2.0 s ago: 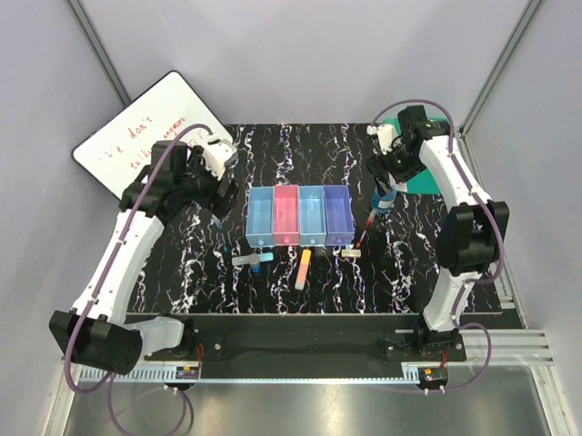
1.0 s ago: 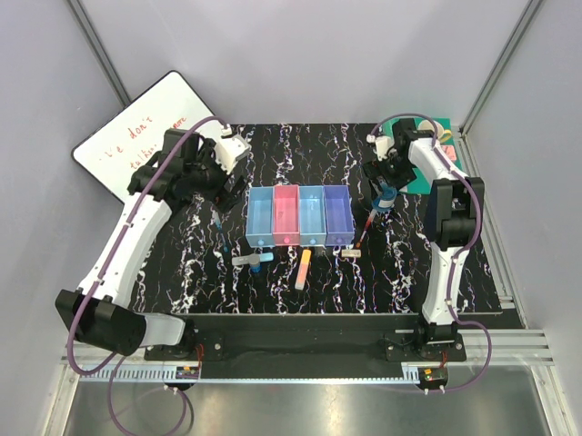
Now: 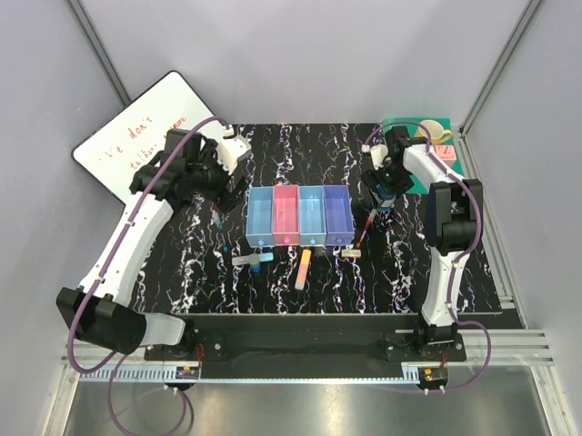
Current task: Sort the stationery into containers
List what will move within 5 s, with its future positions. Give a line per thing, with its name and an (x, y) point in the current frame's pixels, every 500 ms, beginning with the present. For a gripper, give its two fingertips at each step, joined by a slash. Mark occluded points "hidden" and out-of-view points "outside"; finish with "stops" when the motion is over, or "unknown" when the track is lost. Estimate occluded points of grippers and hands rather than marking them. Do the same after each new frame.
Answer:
blue round jar: (384, 199) (382, 198) (381, 196) (380, 196) (380, 196) (377, 176) (360, 143) (348, 136) (348, 126) (349, 126) (347, 132)
robot's left gripper: (222, 175)/(243, 200) (222, 175)/(243, 200) (223, 176)/(244, 200) (223, 176)/(244, 200) (223, 175)/(245, 200) (234, 175)/(255, 196) (282, 149)/(295, 163) (326, 134)/(325, 148) (331, 138)/(327, 155) (328, 141)/(329, 157) (330, 136)/(329, 153)
robot's right gripper: (377, 207)/(395, 197) (374, 206)/(393, 195) (373, 199)/(393, 187) (373, 199)/(387, 191) (372, 199)/(387, 190) (371, 175)/(388, 166) (355, 142)/(369, 138) (345, 134)/(353, 132) (346, 126)/(353, 122) (348, 125)/(355, 120) (346, 131)/(351, 128)

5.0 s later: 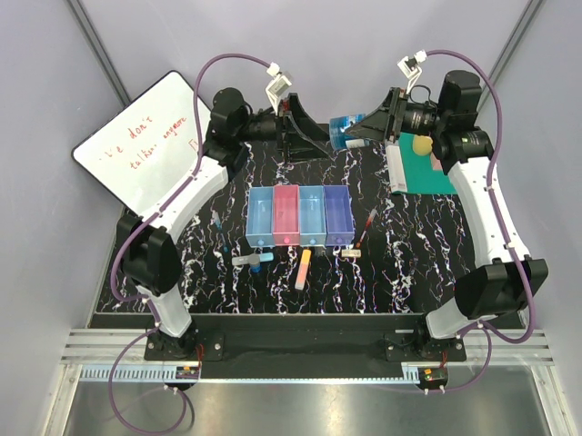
robot's left gripper: (329, 136)/(329, 153) (331, 135)/(330, 153) (333, 132)/(331, 150) (336, 131)/(334, 149) (336, 124)/(335, 143) (336, 121)/(335, 140) (337, 122)/(336, 139) (340, 120)/(339, 137) stops
robot's right gripper: (346, 131)/(351, 129) (346, 125)/(349, 123) (340, 133)/(343, 132) (340, 134)/(342, 132) (339, 137)/(341, 136) (342, 126)/(343, 127) stops

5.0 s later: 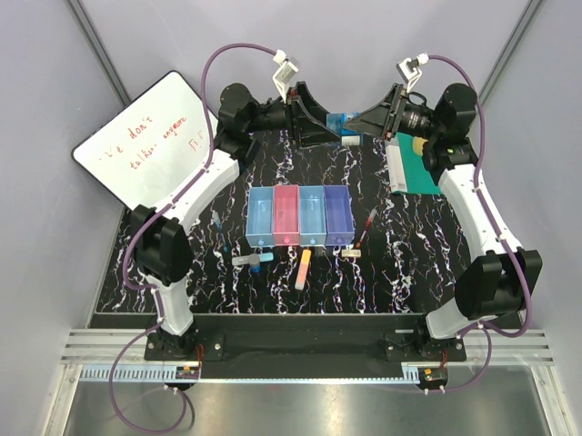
blue round jar: (344, 128) (320, 132) (284, 169) (261, 191) (262, 200) (265, 201) stops
robot's left gripper: (341, 123)/(340, 135) (313, 127)/(318, 138) (268, 162)/(278, 178) (251, 182)/(258, 199) (253, 190)/(259, 207) (257, 190)/(263, 207) (263, 190)/(269, 207) (265, 191)/(271, 210) (268, 183)/(276, 208) (259, 168)/(271, 197) (259, 214)/(256, 246)
robot's right gripper: (344, 124)/(346, 125) (360, 124)/(365, 126) (363, 139)/(377, 136) (365, 145)/(382, 139) (366, 145)/(383, 139) (366, 145)/(383, 139) (366, 146)/(383, 140) (366, 146)/(383, 140) (366, 148)/(383, 141) (362, 172)/(380, 163) (346, 223)/(356, 197)

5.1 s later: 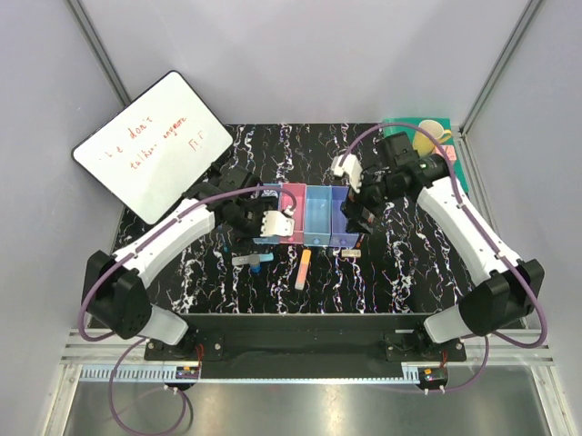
blue round jar: (267, 204) hidden hidden hidden hidden hidden hidden (267, 183) stops
four-bin coloured organizer: (304, 215) (304, 215) (304, 215) (305, 212) (307, 203) (306, 196) stops
robot's left gripper: (260, 219)/(256, 250) (270, 215)/(263, 244) (271, 212)/(265, 241) (268, 208)/(264, 237) (271, 199)/(269, 228) (271, 198)/(270, 227) (265, 182)/(268, 213) (247, 197)/(253, 230) (239, 200)/(252, 231) (230, 195)/(248, 225) (227, 186)/(245, 217)
robot's right gripper: (347, 230)/(354, 202) (345, 242)/(347, 213) (344, 243)/(345, 215) (343, 236)/(346, 210) (348, 226)/(353, 200) (343, 214)/(349, 189) (345, 197)/(354, 168) (361, 229)/(369, 200) (362, 254)/(363, 225) (355, 257)/(356, 232) (348, 255)/(350, 232)

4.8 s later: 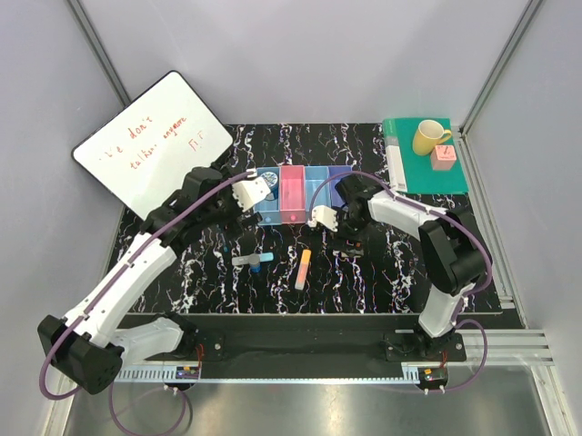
small beige eraser: (350, 253) (350, 253) (352, 251) (348, 240) hidden hidden hidden hidden hidden hidden (269, 203)
robot's left gripper: (228, 189)/(246, 219) (225, 186)/(243, 217) (223, 184)/(242, 214) (223, 184)/(242, 214) (222, 185)/(241, 215) (207, 180)/(233, 205) (205, 182)/(232, 207) (203, 180)/(231, 204) (202, 179)/(231, 204) (204, 179)/(232, 204) (208, 179)/(231, 209)
robot's right gripper: (350, 255)/(352, 232) (347, 256)/(348, 238) (347, 247)/(347, 247) (344, 238)/(344, 238) (330, 206)/(330, 206) (305, 195)/(305, 195) (278, 191)/(278, 191) (266, 192)/(266, 192) (264, 199)/(264, 194) (265, 203)/(266, 187) (292, 196)/(298, 165)

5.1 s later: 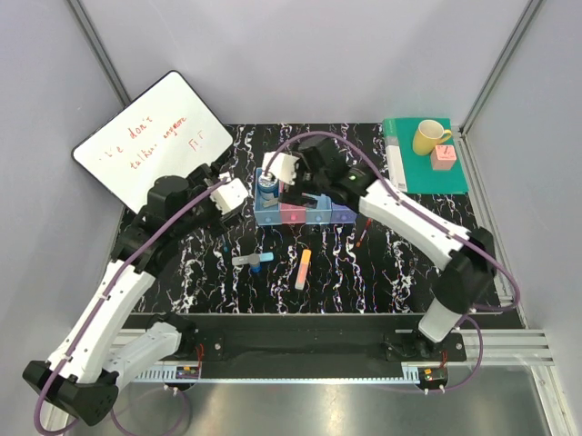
robot's left gripper: (210, 180)/(232, 211) (214, 181)/(231, 214) (212, 197)/(225, 231) (213, 208)/(226, 242) (216, 219)/(235, 244) (203, 208)/(229, 223) (202, 197)/(229, 213) (200, 183)/(227, 201) (200, 182)/(227, 201) stops
robot's right gripper: (301, 192)/(308, 160) (333, 202)/(349, 171) (346, 251)/(357, 221) (342, 230)/(363, 210) (370, 210)/(397, 203) (370, 211)/(396, 208) (369, 207)/(393, 207) (370, 209)/(391, 210) (365, 217)/(385, 217) (368, 219)/(379, 219) (372, 216)/(375, 216)

